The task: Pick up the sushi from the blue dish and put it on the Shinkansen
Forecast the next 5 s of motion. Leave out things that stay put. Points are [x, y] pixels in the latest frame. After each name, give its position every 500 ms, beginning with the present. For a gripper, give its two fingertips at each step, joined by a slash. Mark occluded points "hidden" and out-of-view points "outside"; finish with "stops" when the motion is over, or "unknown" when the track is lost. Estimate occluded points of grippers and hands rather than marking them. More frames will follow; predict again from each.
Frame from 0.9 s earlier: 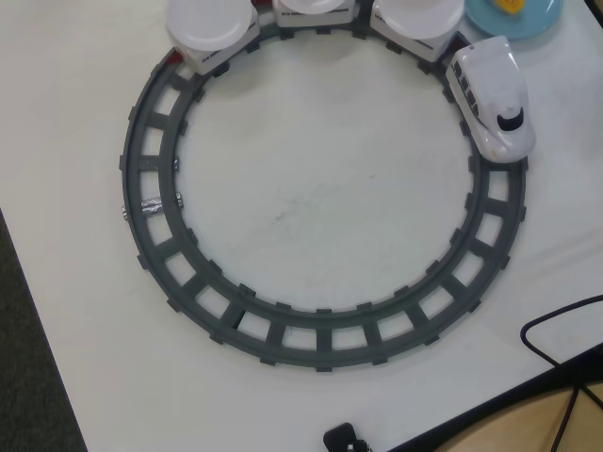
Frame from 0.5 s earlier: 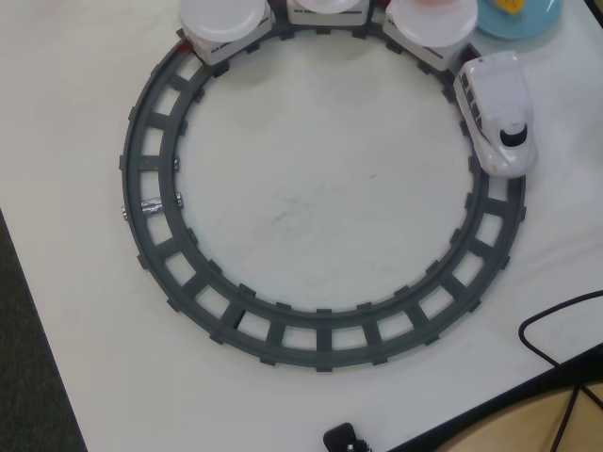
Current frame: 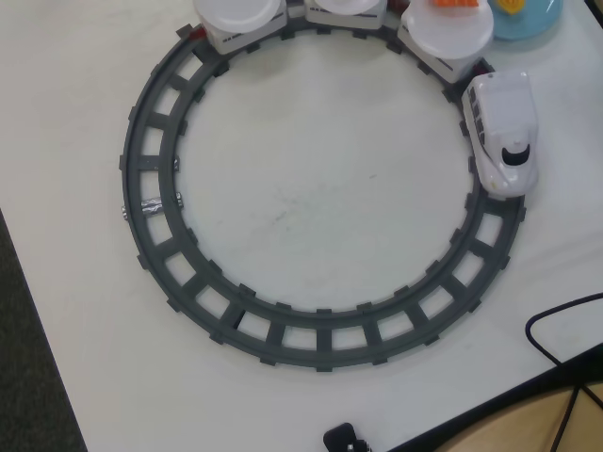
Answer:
yellow egg sushi: [507, 1] [507, 1] [507, 1] [507, 1] [507, 1] [529, 5] hidden [571, 19] [520, 37] [492, 52] [498, 58]
white Shinkansen toy locomotive: [502, 133] [506, 151] [507, 170] [505, 188] [503, 205] [497, 223] [489, 240] [479, 256] [466, 271] [453, 286] [437, 298]
orange salmon sushi: [454, 0] [464, 7] [478, 22] [489, 38] [497, 54] [505, 73] [513, 90] [519, 110] [523, 130] [525, 149] [525, 169]
red and white octopus sushi: hidden hidden hidden hidden [417, 0] [438, 2] [454, 10] [469, 23] [481, 39] [492, 56] [502, 73]
train car with white plate: [448, 34] [461, 45] [473, 59] [484, 74] [494, 89] [502, 106] [509, 123] [513, 141] [514, 160] [514, 178] [510, 196]
train car with white plate: [347, 1] [364, 3] [382, 6] [399, 9] [416, 14] [432, 23] [448, 34] [462, 45] [474, 60] [485, 76] [494, 92]
train car with white plate: [241, 9] [258, 4] [277, 2] [295, 1] [312, 0] [330, 0] [347, 1] [365, 3] [382, 6] [399, 9] [415, 15]
white robot gripper: outside outside [496, 2]/[528, 4] [497, 1]/[525, 4] [499, 0]/[520, 5] [520, 0]/[540, 5] outside [544, 5]/[574, 21] [492, 29]/[524, 41] [464, 48]/[496, 57] [469, 55]/[502, 62]

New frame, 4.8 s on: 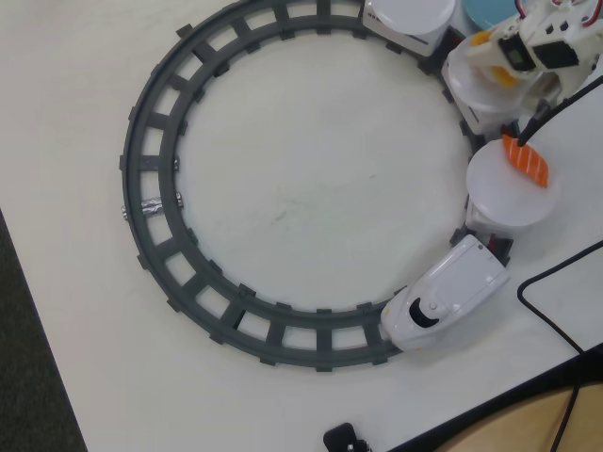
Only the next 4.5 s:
yellow egg sushi: [495, 58] [504, 58] [513, 58] [521, 55] [524, 60] [519, 70] [522, 87] [527, 108] [527, 126] [529, 141]
white Shinkansen toy locomotive: [444, 294] [428, 305] [411, 315] [390, 323] [369, 330] [347, 333] [326, 335] [305, 334] [284, 333] [269, 330]
orange salmon sushi: [526, 161] [523, 181] [520, 201] [514, 221] [504, 241] [492, 259] [479, 276] [463, 291] [446, 305] [432, 314]
red and white octopus sushi: [498, 66] [507, 83] [515, 100] [520, 118] [524, 139] [525, 159] [523, 179] [518, 198] [512, 217] [507, 232]
train car with white plate: [513, 188] [507, 207] [502, 224] [493, 241] [481, 258] [468, 274] [453, 288] [437, 301] [420, 312] [406, 318]
train car with white plate: [491, 86] [499, 101] [506, 116] [510, 133] [514, 151] [514, 169] [512, 187] [507, 206] [501, 224] [496, 237]
train car with white plate: [409, 12] [425, 20] [441, 28] [455, 40] [469, 52] [480, 67] [490, 83] [500, 100] [507, 116] [511, 129]
white robot gripper: [466, 56]/[498, 62] [473, 55]/[507, 63] [481, 54]/[515, 62] [491, 52]/[523, 60] [495, 56]/[526, 64] [492, 66]/[522, 74] [494, 85]/[524, 90] [502, 77]/[552, 99] [508, 50]/[584, 97] outside

